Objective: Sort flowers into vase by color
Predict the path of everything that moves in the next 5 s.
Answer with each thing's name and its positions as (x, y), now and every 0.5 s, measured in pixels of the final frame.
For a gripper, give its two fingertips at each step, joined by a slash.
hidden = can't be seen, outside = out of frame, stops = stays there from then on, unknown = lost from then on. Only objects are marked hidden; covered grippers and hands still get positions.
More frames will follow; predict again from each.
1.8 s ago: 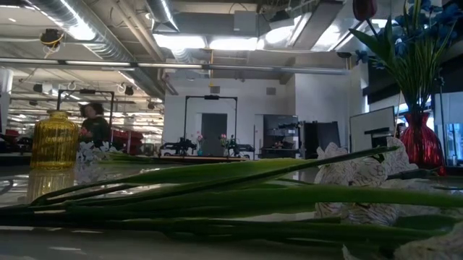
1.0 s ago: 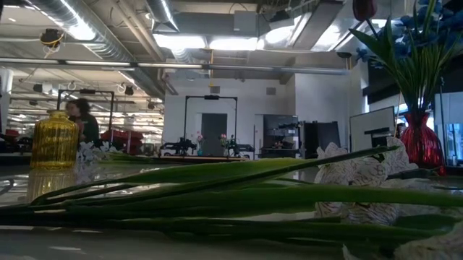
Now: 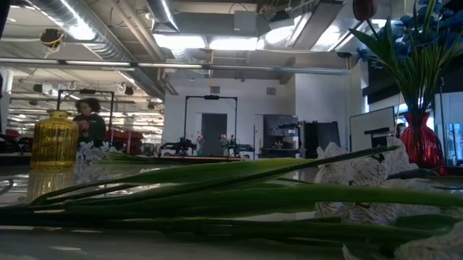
red tulip: (386, 56) (386, 56) (386, 56) (386, 56) (386, 56) (385, 57) (379, 64) (377, 66) stops
red tulip: hidden hidden hidden hidden hidden (364, 13) (372, 23) (378, 38) (382, 51) stops
robot's left gripper: outside outside outside outside outside outside outside outside outside outside (199, 17)/outside
robot's right gripper: outside outside outside outside outside outside outside (354, 1)/(354, 1) (362, 29)/(363, 31) outside/(368, 5) outside

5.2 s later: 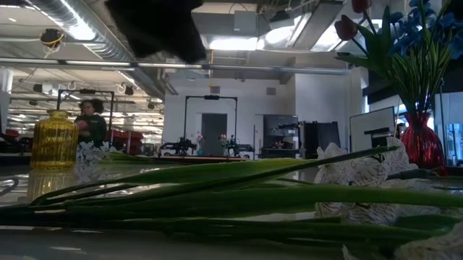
white flower bunch with long green leaves: (275, 199) (271, 186) (209, 108) (146, 29) (119, 27) (101, 44) (98, 53) (97, 58) (97, 59) (95, 55) (97, 62)
robot's left gripper: (196, 58)/(189, 18) (278, 208)/(292, 212) (250, 152)/(251, 152) (175, 12)/(176, 12) (119, 15)/(119, 14) (112, 41)/(112, 41) (112, 47)/(112, 47) (116, 42)/(117, 42) (116, 46)/(116, 46) (116, 36)/(117, 36) (114, 31)/(116, 27)

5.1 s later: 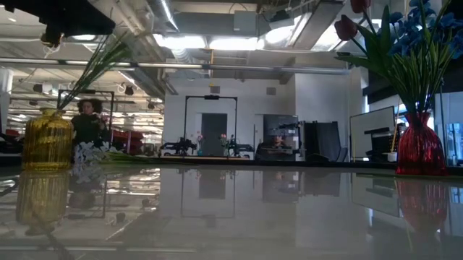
white flower bunch with long green leaves: (98, 66) (103, 68) (106, 67) (107, 66) (104, 64) (95, 58) (92, 59) (106, 66) (112, 70) (118, 74) (122, 75)
yellow glass vase: (48, 142) (48, 142) (48, 142) (48, 142) (48, 142) (48, 142) (52, 141) (88, 141) stops
robot's left gripper: (113, 30)/(116, 26) outside (97, 9)/(95, 1) (97, 42)/(96, 33) (114, 66)/(119, 64) (114, 44)/(114, 43) (105, 46)/(105, 46) (117, 52)/(117, 52) (119, 61)/(121, 56) (70, 72)/(75, 66) (92, 28)/(98, 23)

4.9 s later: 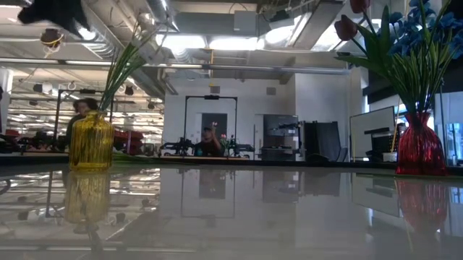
white flower bunch: (112, 155) (112, 155) (112, 155) (112, 155) (112, 155) (112, 155) (134, 112) hidden hidden hidden hidden
robot's left gripper: (83, 42)/(89, 37) outside (139, 65)/(145, 63) (131, 115)/(139, 114) (122, 151)/(129, 149) (103, 168)/(106, 167) (144, 99)/(144, 99) outside outside outside outside
robot's right gripper: outside outside outside outside outside/(310, 7) outside/(301, 13) outside/(309, 8) outside outside outside outside

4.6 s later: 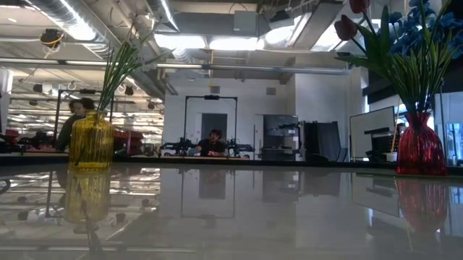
white flower bunch: hidden hidden hidden hidden hidden (95, 14) (106, 22) (116, 30) (111, 48) (111, 57) (113, 62)
robot's left gripper: outside outside outside outside outside outside (138, 19)/(138, 19) (133, 1)/(133, 1) (126, 38)/(126, 38) (113, 44)/(114, 39) (52, 37)/(51, 24)

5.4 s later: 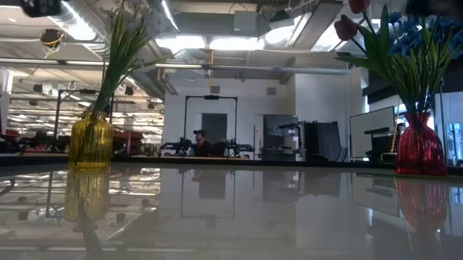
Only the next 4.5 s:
yellow flower: hidden hidden (421, 107) hidden hidden hidden hidden hidden (82, 18) (92, 27)
robot's left gripper: (66, 2)/outside (90, 3)/outside outside outside outside outside outside outside outside outside
robot's right gripper: outside/(462, 18) outside outside outside outside outside outside outside outside outside

